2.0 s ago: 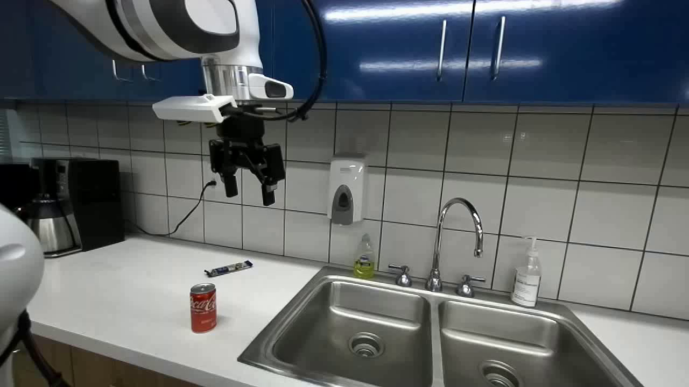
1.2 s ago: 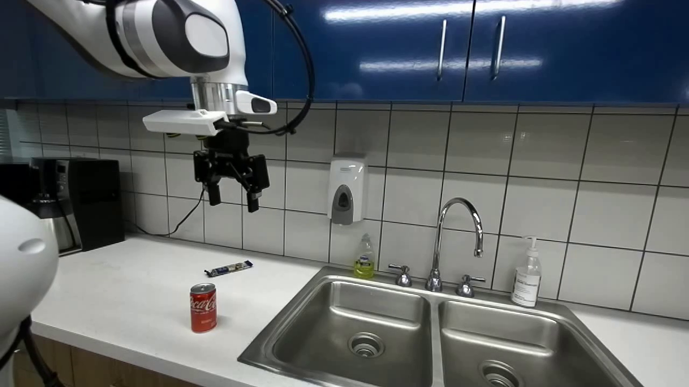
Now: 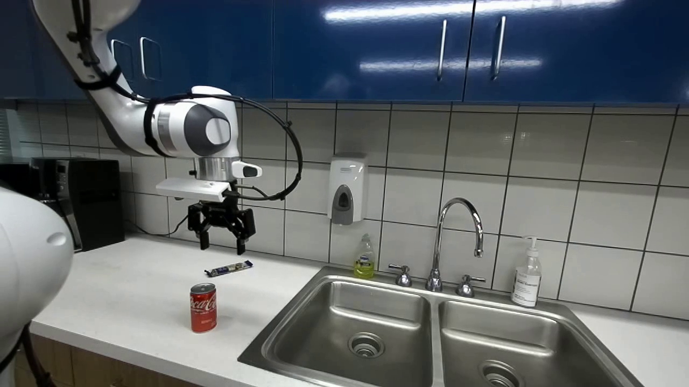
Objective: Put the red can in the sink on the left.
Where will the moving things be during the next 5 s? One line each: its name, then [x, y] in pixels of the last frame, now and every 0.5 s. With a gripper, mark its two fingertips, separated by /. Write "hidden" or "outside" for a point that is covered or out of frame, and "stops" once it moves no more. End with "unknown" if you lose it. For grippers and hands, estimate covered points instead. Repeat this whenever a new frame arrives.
red Coca-Cola can: [203, 307] [203, 307] [203, 307] [203, 307] [203, 307] [203, 307] [203, 307] [204, 307] [204, 307] [207, 306] [214, 293]
gripper: [241, 253]/[206, 249] [229, 274]/[193, 271] [207, 287]/[169, 285] [205, 290]/[167, 287] [209, 293]/[172, 290] [216, 293]/[180, 290] [219, 296]/[184, 293] [221, 300]/[187, 296] [219, 302]/[192, 300] [220, 302]/[197, 300] [227, 290]/[204, 288]

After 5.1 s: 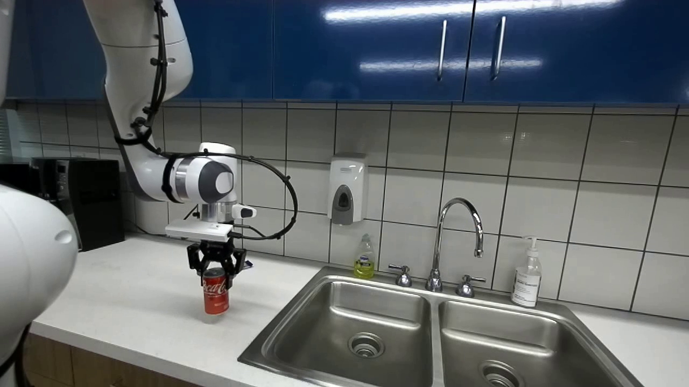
red Coca-Cola can: [215, 291] [232, 277] [265, 277] [300, 284] [324, 292] [338, 312] [344, 334] [345, 353] [340, 361] stops
gripper: [228, 287]/[206, 285] [238, 271]/[217, 269] [277, 274]/[256, 270] [313, 281]/[294, 276] [336, 290]/[317, 284] [350, 311]/[332, 303] [359, 336]/[341, 327] [356, 354]/[338, 344] [349, 366]/[332, 355] [349, 366]/[332, 355] [355, 365]/[329, 349]

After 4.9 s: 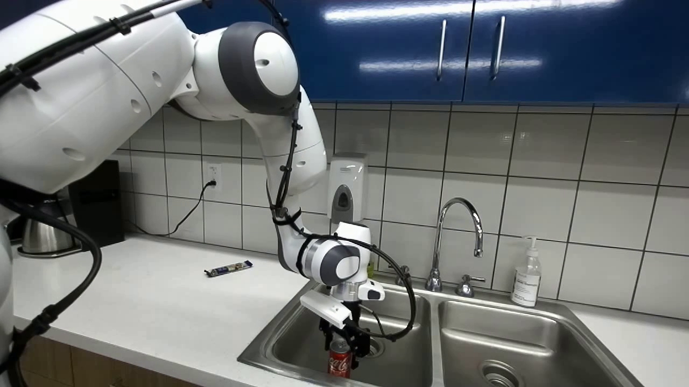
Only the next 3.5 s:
gripper: [354, 367]/[328, 351] [363, 346]/[337, 331] [364, 327]/[337, 313] [353, 316]/[323, 305] [341, 311]/[308, 301] [316, 315]/[278, 306] [290, 311]/[248, 303] unknown

